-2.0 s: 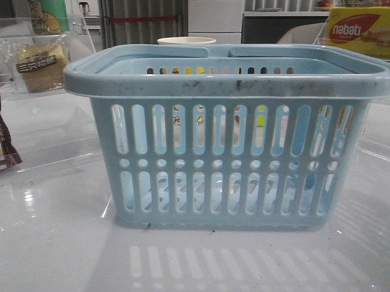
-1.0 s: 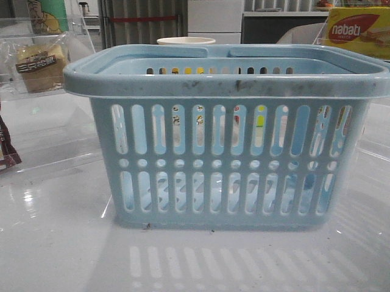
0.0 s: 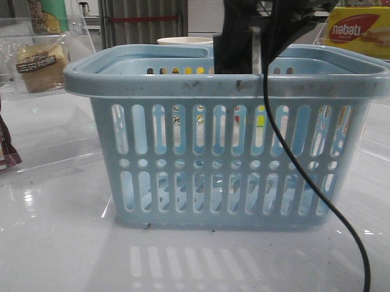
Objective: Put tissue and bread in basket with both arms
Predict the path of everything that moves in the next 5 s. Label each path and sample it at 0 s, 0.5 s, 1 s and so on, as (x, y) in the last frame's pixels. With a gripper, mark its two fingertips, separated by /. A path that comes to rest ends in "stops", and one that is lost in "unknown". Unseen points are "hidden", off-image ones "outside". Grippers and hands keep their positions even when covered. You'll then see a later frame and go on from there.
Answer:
bread in clear wrapper: (41, 67) (41, 67) (41, 67) (41, 67) (41, 67) (43, 65) (34, 27) (118, 34) (199, 44) (171, 150) (172, 150)
black tissue pack: (239, 59) (291, 176) stops
left gripper: outside outside outside outside (31, 41)/(0, 39) (35, 62)/(6, 65) (16, 12)/(8, 13) (95, 15)/(87, 14) (172, 17)/(163, 14) (185, 8)/(138, 5) outside
right gripper: (225, 63)/(263, 66) (239, 7)/(286, 9) outside outside outside outside outside outside outside outside outside

